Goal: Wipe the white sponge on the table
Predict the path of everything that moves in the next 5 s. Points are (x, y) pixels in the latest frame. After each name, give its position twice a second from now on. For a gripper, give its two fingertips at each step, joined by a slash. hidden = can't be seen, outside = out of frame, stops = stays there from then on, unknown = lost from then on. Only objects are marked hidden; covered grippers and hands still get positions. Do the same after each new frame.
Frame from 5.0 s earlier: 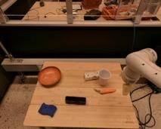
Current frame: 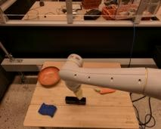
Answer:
robot's right gripper: (79, 97)/(66, 83) (76, 97)/(61, 86) (74, 98)/(58, 88) (70, 100)/(54, 92) (66, 103)/(49, 96) (64, 104)/(47, 99) (62, 106)/(45, 102) (61, 107)/(44, 102) (60, 107)/(43, 103) (60, 107)/(46, 103) (60, 106)/(48, 102)

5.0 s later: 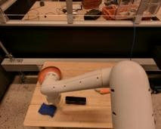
robot's right gripper: (60, 106)/(48, 102) (54, 104)/(53, 103) (59, 104)/(57, 104) (59, 105)/(57, 104) (60, 106)/(58, 105) (59, 107)/(58, 106) (58, 107)/(57, 107) (58, 107)/(57, 107) (62, 106)/(53, 103) (66, 101)/(47, 104) (59, 95)/(42, 105)

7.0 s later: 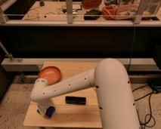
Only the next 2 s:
blue sponge: (46, 111) (45, 110) (43, 106) (46, 102) (52, 101)
robot's right gripper: (50, 107)/(43, 115) (48, 107)/(43, 113) (46, 103)/(41, 108) (50, 99)/(45, 103) (58, 100)/(53, 103)

